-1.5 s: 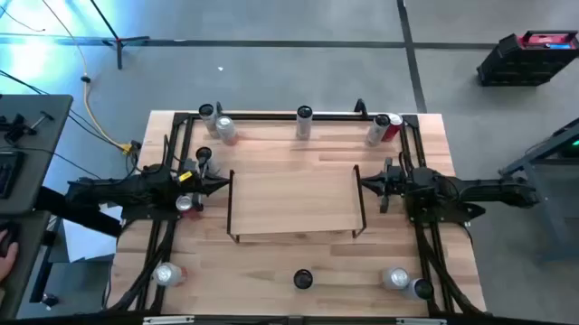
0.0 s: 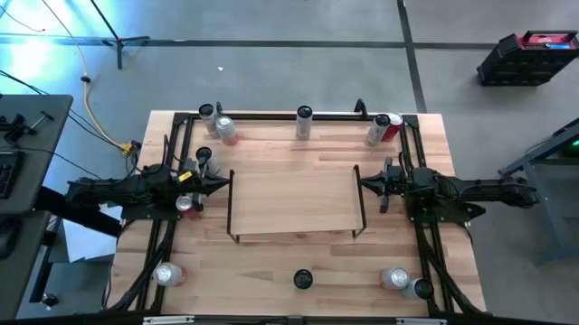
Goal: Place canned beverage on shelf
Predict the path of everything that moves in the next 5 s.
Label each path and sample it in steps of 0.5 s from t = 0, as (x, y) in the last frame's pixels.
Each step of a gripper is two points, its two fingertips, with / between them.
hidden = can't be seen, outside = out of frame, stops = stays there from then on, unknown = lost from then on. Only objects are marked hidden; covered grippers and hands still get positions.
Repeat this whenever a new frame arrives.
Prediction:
robot's left gripper: (229, 182)/(229, 182) (229, 182)/(229, 182) (229, 182)/(229, 182) (229, 182)/(229, 182) (229, 181)/(229, 182) (183, 186)/(183, 187) (212, 215)/(211, 216) (236, 244)/(221, 260) (272, 263)/(253, 288) (289, 253)/(280, 282) (277, 282)/(270, 312)

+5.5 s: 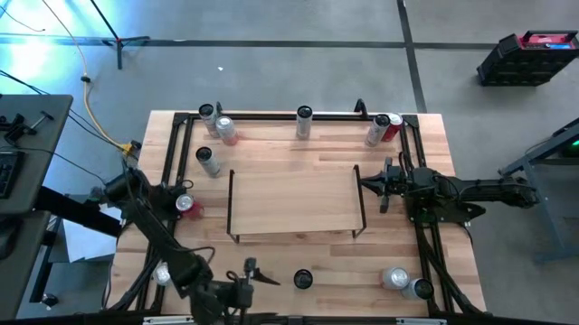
silver can with black top: (303, 278) (303, 278) (303, 277) (304, 276) (305, 275) (305, 274) (303, 278) (288, 262) (265, 232) (242, 201) (244, 189)
robot's left gripper: (281, 285)/(279, 312) (294, 272)/(296, 296) (300, 263)/(302, 288) (303, 262)/(305, 286) (305, 266)/(308, 290) (310, 264)/(313, 287) (311, 268)/(312, 286) (294, 282)/(287, 303) (250, 241)/(235, 262) (252, 193)/(237, 210) (251, 177)/(234, 188)
robot's right gripper: (357, 181)/(357, 181) (357, 181)/(357, 181) (357, 181)/(357, 181) (357, 181)/(357, 181) (358, 181)/(358, 181) (357, 181)/(357, 181) (357, 181)/(357, 181) (357, 181)/(357, 181) (358, 181)/(358, 181) (357, 181)/(357, 181) (360, 170)/(360, 170)

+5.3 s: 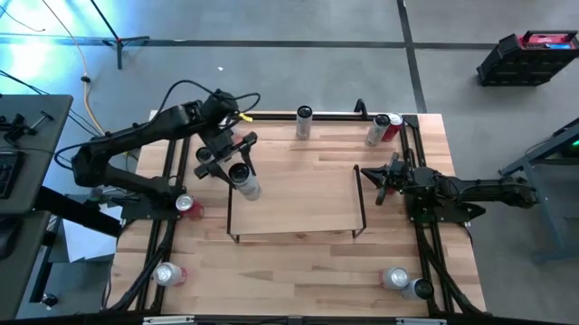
silver can with black top: (244, 181) (246, 170) (241, 155) (240, 168) (242, 172) (241, 174) stops
robot's left gripper: (254, 177)/(238, 188) (255, 162)/(241, 174) (249, 148)/(235, 161) (250, 161)/(235, 173) (251, 167)/(236, 177) (251, 168)/(236, 178) (251, 169)/(234, 180) (251, 170)/(234, 181) (255, 171)/(238, 181) stops
robot's right gripper: (360, 170)/(360, 170) (366, 157)/(366, 157) (369, 156)/(369, 156) (354, 167)/(354, 167) (313, 169)/(313, 166) (294, 174)/(297, 164) stops

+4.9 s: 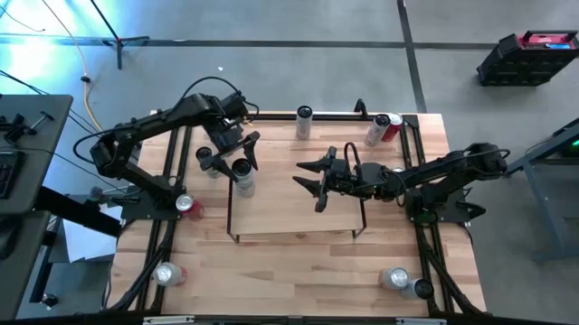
robot's left gripper: (256, 170)/(238, 181) (257, 169)/(239, 180) (257, 169)/(240, 181) (259, 170)/(240, 182) (256, 168)/(237, 181) (254, 164)/(233, 180) (238, 175)/(215, 194) (229, 192)/(207, 213) stops
robot's right gripper: (293, 177)/(295, 166) (292, 177)/(295, 166) (292, 177)/(295, 166) (292, 178)/(295, 167) (292, 178)/(295, 166) (292, 174)/(296, 162) (267, 182)/(271, 161) (258, 190)/(260, 169) (254, 193)/(256, 172) (254, 200)/(255, 179) (253, 193)/(257, 173)

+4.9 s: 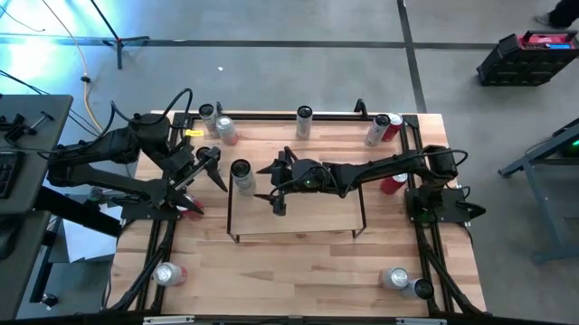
robot's right gripper: (253, 194)/(256, 173) (249, 193)/(254, 173) (244, 195)/(246, 175) (242, 191)/(245, 171) (242, 191)/(245, 174) (242, 192)/(247, 175) (242, 198)/(246, 180) (241, 197)/(242, 174) (238, 195)/(236, 171) (237, 194)/(235, 171) (236, 199)/(234, 177)

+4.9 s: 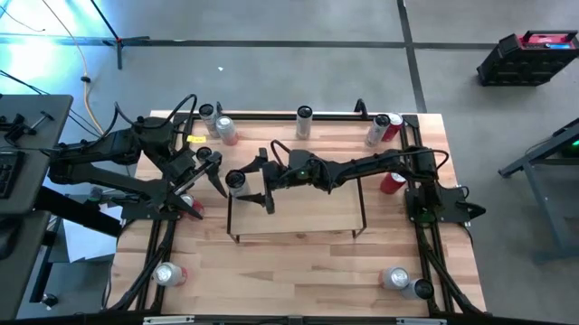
robot's right gripper: (236, 198)/(234, 176) (235, 196)/(235, 176) (234, 197)/(235, 176) (234, 193)/(237, 175) (236, 183)/(243, 166) (236, 178)/(242, 162) (235, 180)/(242, 163) (235, 180)/(242, 162) (235, 180)/(243, 161) (238, 175)/(246, 155) (268, 197)/(271, 173)

